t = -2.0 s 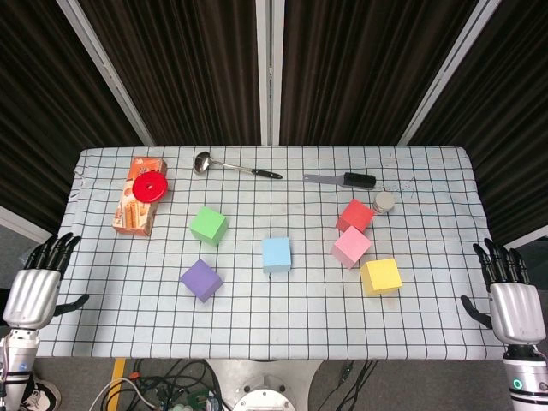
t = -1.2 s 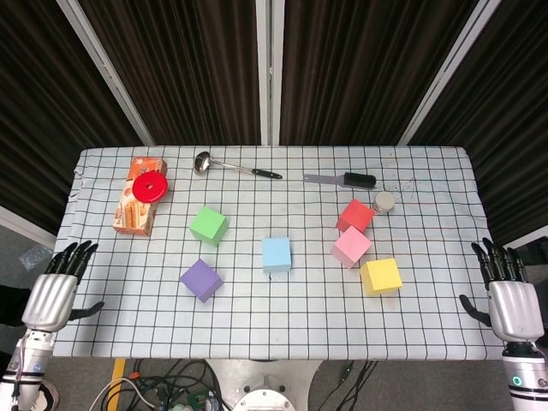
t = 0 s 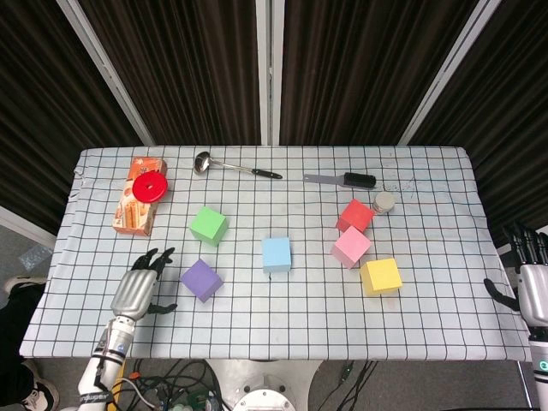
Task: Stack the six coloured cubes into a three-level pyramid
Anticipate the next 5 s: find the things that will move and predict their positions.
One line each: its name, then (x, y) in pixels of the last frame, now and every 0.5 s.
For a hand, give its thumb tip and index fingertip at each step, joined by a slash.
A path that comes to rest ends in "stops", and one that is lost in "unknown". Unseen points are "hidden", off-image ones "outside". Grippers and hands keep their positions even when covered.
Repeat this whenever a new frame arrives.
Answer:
purple cube: (201, 281) (201, 281) (202, 281) (204, 280) (211, 273) (223, 262) (236, 257) (242, 255) (247, 255) (250, 255) (251, 256)
left robot hand: (176, 306)/(173, 249) (186, 304)/(195, 249) (183, 301)/(218, 261) (193, 296)/(226, 260) (205, 288)/(229, 251) (221, 275)/(235, 234) (237, 271)/(248, 228) (243, 268)/(252, 226) (247, 268)/(256, 226) (252, 268)/(260, 227) (254, 269)/(263, 228)
right robot hand: (485, 280)/(504, 228) (490, 281)/(510, 228) (489, 280)/(509, 225) (489, 279)/(508, 225) (491, 276)/(511, 223) (495, 276)/(516, 223) (500, 278)/(523, 225) (503, 277)/(527, 225) (506, 279)/(532, 227) stops

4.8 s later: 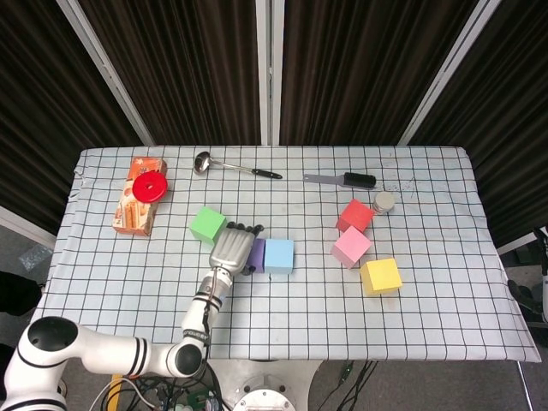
left robot hand: (253, 269)/(262, 228) (256, 270)/(263, 228) (256, 272)/(265, 229) (256, 273)/(267, 229) (256, 271)/(265, 226) (259, 270)/(268, 224) (259, 269)/(268, 223) (258, 269)/(267, 224) (254, 276)/(265, 227) (217, 276)/(225, 225) (163, 273)/(165, 219)
right robot hand: (509, 282)/(535, 229) (508, 282)/(534, 230) (508, 283)/(533, 231) (507, 283)/(532, 231) (507, 283)/(532, 231) (509, 283)/(534, 232) (509, 284)/(534, 233) (509, 285)/(534, 233) (506, 285)/(529, 232) (488, 282)/(503, 229) (440, 283)/(436, 232)

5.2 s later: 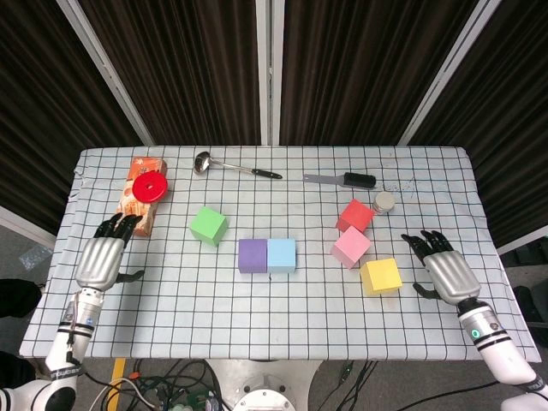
yellow cube: (380, 277) (378, 275) (378, 270) (355, 241) (326, 247) (329, 247) (327, 246) (323, 245) (332, 252) (341, 249) (327, 252)
pink cube: (351, 247) (351, 247) (351, 247) (349, 247) (349, 247) (352, 247) (353, 247) (353, 247) hidden hidden (372, 244)
left robot hand: (143, 273)/(141, 217) (124, 276)/(118, 221) (122, 277)/(115, 223) (112, 275)/(102, 219) (106, 275)/(94, 219) (107, 277)/(96, 222) (106, 277)/(94, 222) (106, 276)/(93, 221) (105, 276)/(93, 221) (103, 277)/(90, 223) (98, 277)/(84, 223)
right robot hand: (414, 285)/(402, 235) (385, 289)/(368, 244) (384, 284)/(369, 237) (360, 257)/(346, 204) (332, 259)/(315, 211) (337, 261)/(321, 213) (337, 260)/(320, 213) (334, 259)/(314, 213) (347, 263)/(321, 221) (356, 260)/(330, 218) (343, 263)/(314, 223)

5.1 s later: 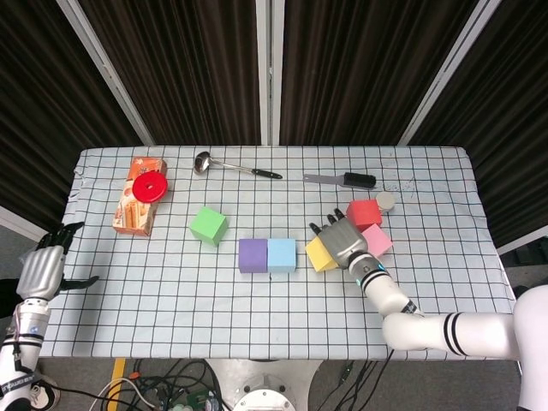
yellow cube: (325, 253) (322, 257) (321, 256) (321, 256) (321, 256) (321, 254) (323, 253) (326, 253) (329, 251) (318, 254) (313, 255)
right robot hand: (340, 264)/(311, 224) (336, 265)/(308, 222) (338, 265)/(314, 218) (339, 270)/(322, 217) (328, 278)/(321, 224) (323, 274)/(319, 221) (324, 271)/(317, 219) (331, 270)/(316, 220) (335, 266)/(311, 220) (325, 270)/(300, 225) (320, 269)/(295, 225)

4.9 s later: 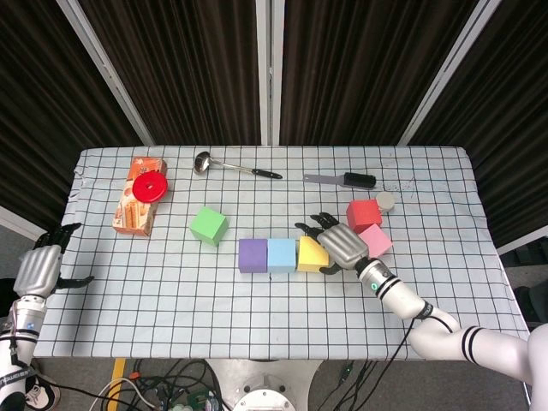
left robot hand: (93, 277)/(80, 224) (93, 278)/(80, 225) (91, 277)/(79, 224) (90, 278)/(78, 225) (90, 278)/(77, 225) (90, 278)/(77, 225) (97, 269)/(85, 215) (130, 255)/(128, 202) (164, 248)/(177, 199) (185, 242)/(210, 200) (196, 239)/(223, 203)
right robot hand: (320, 269)/(295, 224) (319, 271)/(293, 226) (318, 271)/(291, 227) (316, 270)/(289, 226) (315, 269)/(289, 225) (316, 271)/(289, 224) (329, 256)/(309, 202) (362, 235)/(353, 172) (383, 229)/(385, 162) (396, 225)/(400, 159) (406, 223)/(415, 156)

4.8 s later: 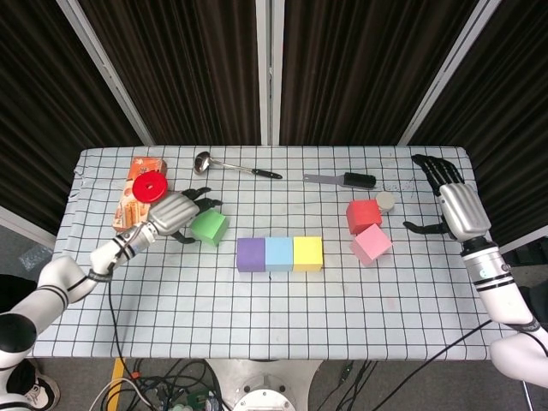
green cube: (210, 226) (210, 226) (207, 209) (212, 216) (212, 218) (224, 227) (253, 237) (264, 240) (264, 243) stops
left robot hand: (194, 240)/(222, 203) (200, 237)/(225, 204) (200, 223)/(218, 182) (207, 232)/(213, 185) (209, 234)/(209, 187) (220, 243)/(226, 196) (248, 253)/(261, 208) (260, 256)/(277, 212) (260, 258)/(277, 215) stops
right robot hand: (404, 223)/(412, 157) (409, 222)/(419, 156) (408, 222)/(419, 155) (427, 231)/(444, 163) (424, 229)/(442, 160) (432, 230)/(454, 159) (446, 232)/(472, 162) (453, 233)/(482, 165) stops

